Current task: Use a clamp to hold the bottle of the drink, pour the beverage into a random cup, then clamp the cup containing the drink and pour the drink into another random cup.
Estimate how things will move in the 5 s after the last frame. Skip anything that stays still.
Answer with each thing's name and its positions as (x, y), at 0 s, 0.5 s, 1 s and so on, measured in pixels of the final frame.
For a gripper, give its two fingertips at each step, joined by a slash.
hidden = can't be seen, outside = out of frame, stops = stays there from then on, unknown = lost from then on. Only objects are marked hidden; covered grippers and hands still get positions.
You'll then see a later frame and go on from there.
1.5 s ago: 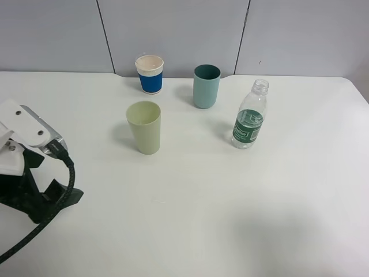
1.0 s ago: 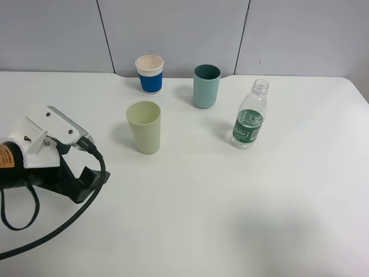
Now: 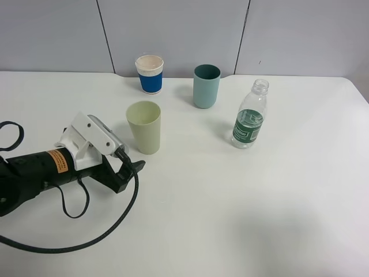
light green cup: (144, 127) (144, 127) (144, 127) (144, 127) (147, 128) (147, 127) (136, 115) (117, 99) (99, 82) (116, 68) (142, 66)
black robot gripper: (145, 162)/(108, 132) (158, 150)/(121, 123) (171, 138)/(133, 114) (175, 138)/(137, 115) (172, 136)/(139, 118) (167, 131)/(138, 117) (156, 119)/(127, 105) (138, 101)/(108, 89) (121, 83)/(90, 73) (136, 70)/(107, 57) (162, 70)/(135, 53)

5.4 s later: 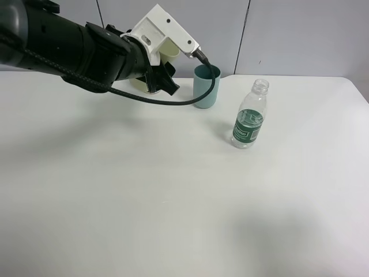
light green cup: (155, 63) (167, 60) (177, 53) (182, 47) (178, 43) (170, 38) (176, 36) (180, 34) (181, 33) (181, 32) (182, 30)
black robot gripper: (175, 69)/(150, 50) (188, 67)/(164, 46) (196, 62)/(174, 39) (200, 58)/(180, 33) (193, 56)/(175, 28) (188, 54)/(169, 21) (192, 54)/(176, 17) (195, 54)/(181, 15) (195, 54)/(183, 13) (195, 54)/(184, 12) (194, 53)/(186, 10)

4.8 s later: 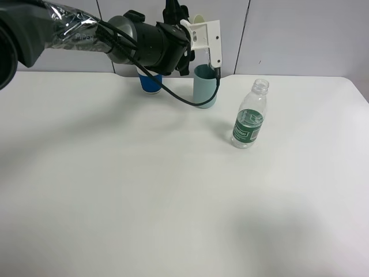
light green cup: (182, 31) (182, 29) (182, 28) (182, 26) (184, 22) (190, 14) (196, 7) (199, 2) hidden (118, 39) (122, 91)
black robot gripper: (194, 54)/(185, 11) (194, 53)/(186, 10) (192, 51)/(188, 8) (190, 49)/(190, 7) (190, 45)/(192, 6) (194, 37)/(197, 3) (197, 29)/(202, 1) (193, 19)/(193, 0) (164, 14)/(140, 0) (144, 46)/(104, 33) (146, 96)/(108, 80)

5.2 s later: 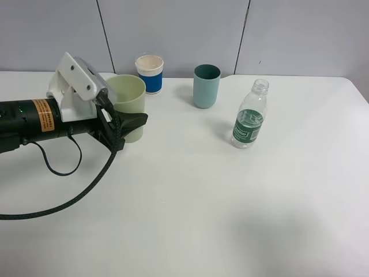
light green cup: (126, 107) (132, 123) (138, 139) (140, 143) stops
black robot gripper: (148, 115)/(112, 97) (152, 132)/(119, 111) (157, 148)/(126, 125) (152, 151)/(122, 124) (145, 151)/(114, 118) (137, 151)/(106, 112) (94, 103)/(45, 71) outside outside outside outside

